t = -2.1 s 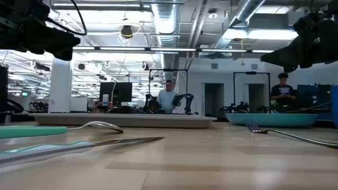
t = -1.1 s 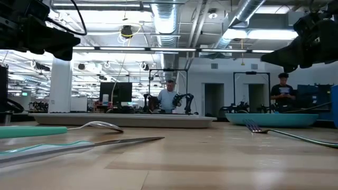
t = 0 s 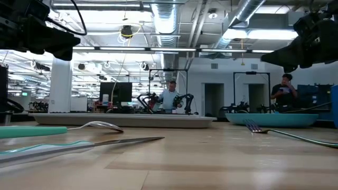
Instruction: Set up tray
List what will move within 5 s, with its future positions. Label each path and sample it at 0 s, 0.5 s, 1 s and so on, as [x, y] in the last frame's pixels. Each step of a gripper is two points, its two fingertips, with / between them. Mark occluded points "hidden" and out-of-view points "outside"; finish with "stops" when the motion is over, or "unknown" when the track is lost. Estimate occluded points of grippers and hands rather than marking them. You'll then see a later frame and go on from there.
robot's left gripper: [79, 42]/[74, 39] [79, 42]/[74, 39] [79, 42]/[74, 40] [79, 43]/[74, 40] [81, 42]/[76, 41] [79, 25]/[73, 20] [86, 24]/[83, 19] [86, 13]/[85, 8] outside [105, 10]/[104, 8] [105, 9]/[105, 7]
robot's right gripper: [261, 60]/[261, 60] [261, 60]/[261, 60] [261, 60]/[261, 60] [261, 60]/[261, 60] [261, 60]/[261, 60] [261, 60]/[261, 60] [261, 60]/[261, 60] [261, 52]/[261, 52] [260, 31]/[260, 31] [262, 22]/[261, 22] [260, 32]/[260, 32]

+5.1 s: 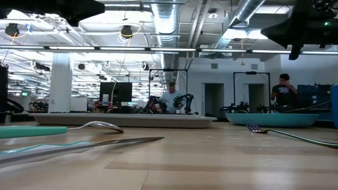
blue mug: [336, 106] [336, 106] [336, 106] [336, 106] [336, 106] [336, 106] [337, 106] [335, 106] [321, 101] [232, 68] [196, 85]
robot's left gripper: [106, 10]/[106, 8] [106, 16]/[106, 14] [106, 16]/[106, 14] [106, 17]/[106, 15] [105, 22]/[105, 20] [105, 25]/[105, 22] [105, 25]/[105, 22] [105, 25]/[105, 23] [103, 36]/[102, 33] [105, 26]/[105, 23] [105, 23]/[105, 20]
robot's right gripper: [260, 32]/[260, 32] [260, 31]/[260, 31] [255, 23]/[256, 30] [281, 42]/[279, 46] [334, 75]/[331, 76] outside outside outside [322, 97]/[321, 97] [211, 53]/[211, 53] [201, 87]/[201, 87]

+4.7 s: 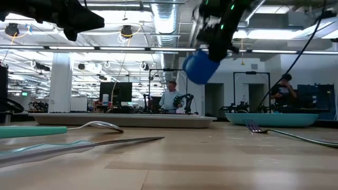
blue mug: [201, 67] [193, 97] [186, 106] [186, 107] stops
robot's left gripper: [105, 25]/[105, 21] [105, 23]/[105, 20] [105, 25]/[105, 22] [105, 28]/[104, 25] [104, 29]/[105, 26] [104, 32]/[104, 30] [102, 37]/[103, 34] [102, 37]/[103, 34] [102, 38]/[103, 35] [100, 44]/[101, 41] [101, 36]/[102, 32]
robot's right gripper: [209, 70]/[209, 70] [199, 95]/[199, 95] [194, 106]/[195, 106] [194, 101]/[196, 100] [187, 75]/[189, 75] [179, 84]/[179, 84] [183, 108]/[183, 108] [186, 107]/[186, 107] [185, 106]/[185, 106] [184, 82]/[184, 82] [200, 13]/[200, 13]

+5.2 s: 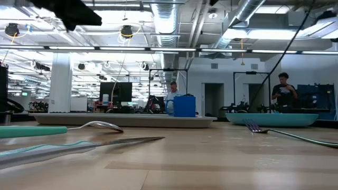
teal plate: [272, 120] [272, 120] [272, 120] [272, 120] [272, 120] [272, 120] [261, 103] [198, 62] [140, 50] [140, 75] [139, 100]
robot's left gripper: [103, 24]/[103, 22] [114, 26]/[114, 25] [114, 26]/[114, 25] [114, 26]/[114, 24] [114, 26]/[114, 24] [114, 26]/[114, 24] [114, 26]/[114, 24] [115, 23]/[116, 21] [115, 10]/[116, 7] [106, 15]/[107, 12] [105, 18]/[106, 16]
robot's right gripper: [212, 5]/[212, 5] [229, 20]/[229, 21] [264, 69]/[265, 69] [268, 106]/[267, 106] [263, 114]/[263, 114] [273, 123]/[273, 121] [280, 108]/[280, 108] [192, 14]/[192, 14] [142, 67]/[142, 67] [148, 101]/[148, 101] [153, 110]/[152, 107]

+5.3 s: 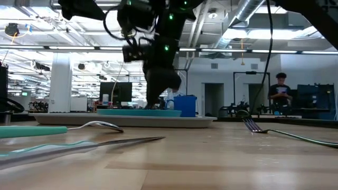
robot's left gripper: [104, 19]/[105, 17] [104, 20]/[105, 18] [99, 27]/[100, 25] [92, 35]/[93, 33] [92, 36]/[92, 33] [110, 38]/[110, 36] [126, 48]/[126, 46] [121, 54]/[121, 51] [111, 52]/[111, 48] [41, 43]/[38, 35] outside
robot's right gripper: [150, 102]/[149, 99] [144, 84]/[143, 80] [183, 68]/[182, 66] [200, 43]/[196, 44] [261, 44]/[257, 43] [282, 69]/[281, 71] [280, 89]/[281, 91] [283, 118]/[284, 118] [280, 116]/[281, 117] [274, 112]/[276, 115] [255, 102]/[255, 104]

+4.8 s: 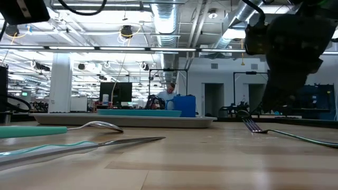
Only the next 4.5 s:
robot's right gripper: [265, 107]/[265, 110] [251, 103]/[249, 104] [215, 81]/[215, 82] stops

